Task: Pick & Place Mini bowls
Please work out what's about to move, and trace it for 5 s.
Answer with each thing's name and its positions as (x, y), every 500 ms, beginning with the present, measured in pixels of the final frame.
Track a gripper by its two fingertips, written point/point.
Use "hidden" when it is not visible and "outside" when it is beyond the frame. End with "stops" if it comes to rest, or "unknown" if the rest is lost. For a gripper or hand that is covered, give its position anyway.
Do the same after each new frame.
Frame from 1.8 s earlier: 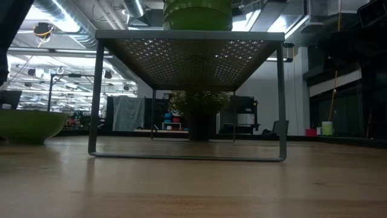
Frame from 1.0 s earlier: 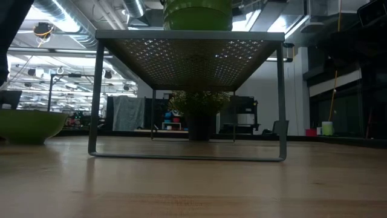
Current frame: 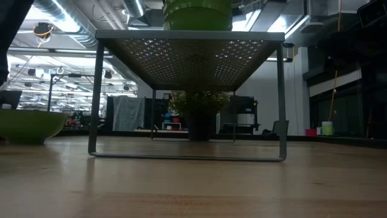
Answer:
robot's left gripper: (189, 42)/(188, 38) (191, 26)/(191, 22) outside outside (63, 9)/outside outside outside outside outside outside outside

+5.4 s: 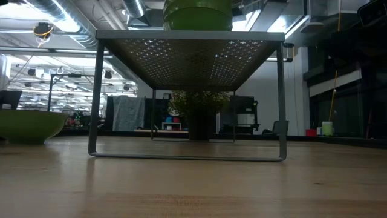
robot's left gripper: outside outside outside outside outside outside outside (186, 29)/(186, 29) (181, 34)/(181, 33) (183, 35)/(181, 33) (179, 3)/outside

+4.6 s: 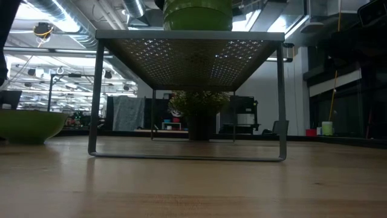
robot's left gripper: (184, 33)/(182, 31) outside (176, 14)/(173, 10) (177, 33)/(174, 31) (182, 40)/(179, 39) (183, 34)/(183, 34) (183, 41)/(182, 41) (184, 46)/(181, 45) (178, 29)/(174, 26) (146, 14)/(140, 7) outside

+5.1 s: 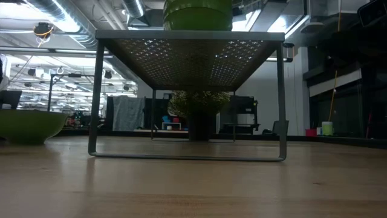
green mini bowl: (28, 126) (28, 126) (28, 126) (28, 126) (29, 125) (33, 124) (50, 108) (73, 81) (104, 48) (131, 22) (152, 3)
robot's left gripper: outside (82, 28)/(76, 20) (36, 73)/(27, 70) (23, 103)/(11, 101) (20, 120)/(8, 121) (25, 120)/(24, 120) (47, 98)/(47, 98) (75, 73)/(75, 73) (103, 41)/(103, 41) (120, 17)/(120, 17) outside

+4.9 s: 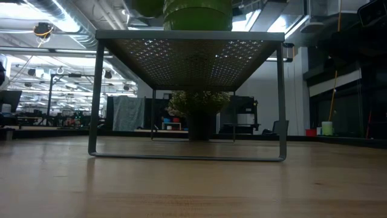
robot's left gripper: outside outside outside outside outside outside outside outside (82, 25)/(79, 23) (82, 16)/(80, 15) (96, 4)/(94, 3)

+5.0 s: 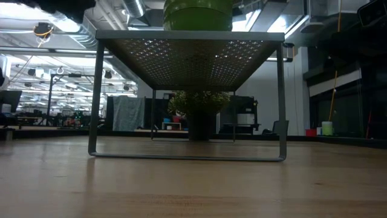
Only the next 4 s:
robot's left gripper: (96, 4)/(94, 3) (97, 36)/(96, 34) (102, 54)/(101, 54) (105, 58)/(105, 58) (106, 63)/(106, 63) stops

